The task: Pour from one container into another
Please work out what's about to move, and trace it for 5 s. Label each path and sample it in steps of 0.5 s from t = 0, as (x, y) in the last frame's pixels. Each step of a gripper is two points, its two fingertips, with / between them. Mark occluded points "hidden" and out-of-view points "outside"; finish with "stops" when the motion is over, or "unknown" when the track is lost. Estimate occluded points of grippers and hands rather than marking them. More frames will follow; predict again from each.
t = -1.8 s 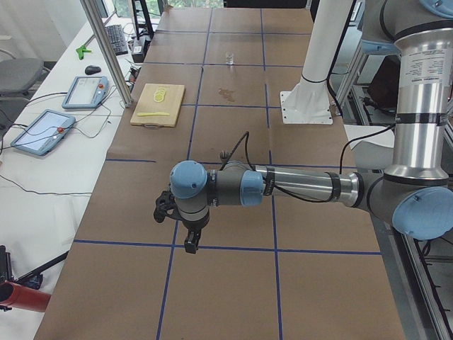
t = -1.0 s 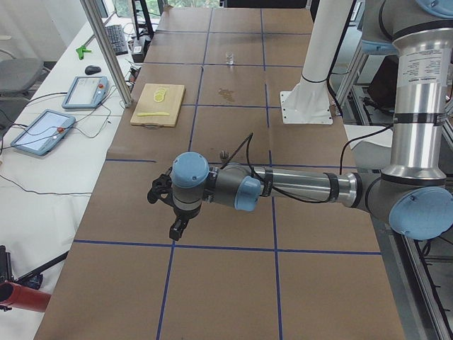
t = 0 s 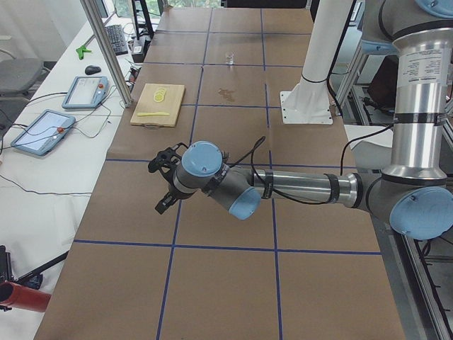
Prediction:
robot's left gripper: (163, 207)/(182, 189) (170, 183)/(186, 165) (187, 147)/(197, 129) (198, 137)/(202, 120) (206, 148)/(207, 132) (213, 156)/(213, 140) (216, 157)/(216, 142) (219, 159)/(219, 144) (221, 163)/(222, 149) (222, 167)/(222, 153) (221, 170)/(222, 156)

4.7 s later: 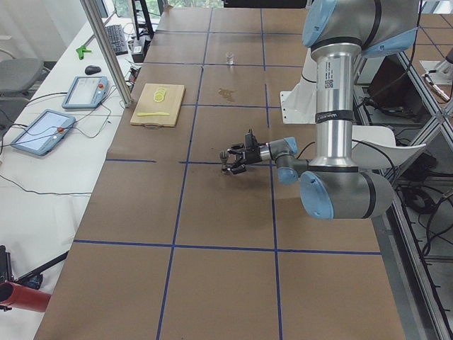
steel jigger: (224, 162) (224, 162) (224, 162) (224, 161) (224, 160) (223, 157) (224, 132) (225, 108) (226, 83) hidden hidden
robot's left gripper: (222, 169)/(222, 155) (221, 170)/(222, 156) (221, 169)/(221, 157) (220, 167)/(220, 160) (219, 165)/(219, 161) (219, 162)/(219, 158) (220, 144)/(220, 140) (228, 111)/(230, 109) (223, 83)/(227, 82) (218, 66)/(222, 66) (219, 64)/(223, 64)

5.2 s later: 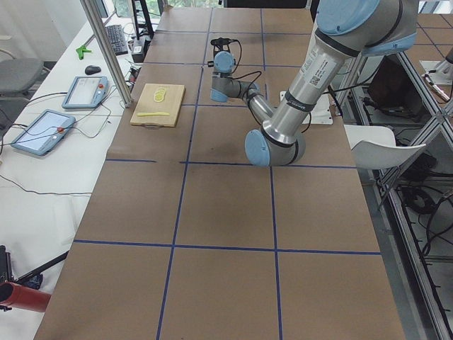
robot's right gripper: (219, 8)/(218, 4) (224, 20)/(224, 16) (230, 34)/(232, 29) (231, 44)/(233, 39) (232, 51)/(233, 44) (231, 57)/(231, 49) (229, 64)/(230, 56) (228, 65)/(229, 56) (226, 63)/(228, 55) stops

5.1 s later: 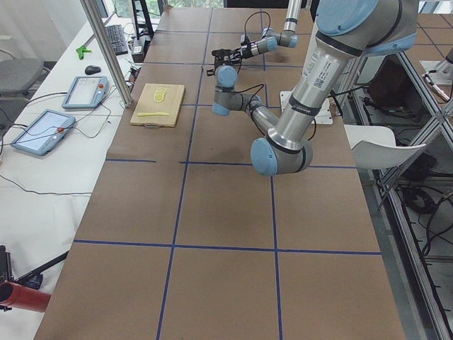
small clear glass cup: (229, 59) (229, 58) (226, 55) (224, 55) (222, 57) (221, 54) (221, 47) (217, 46) (217, 47) stops
robot's right gripper: (225, 62)/(225, 57) (224, 61)/(225, 56) (222, 57)/(223, 53) (220, 57)/(220, 53) (218, 62)/(218, 57) (218, 61)/(217, 56) (220, 52)/(218, 46) (215, 51)/(212, 44) (213, 53)/(210, 46) stops

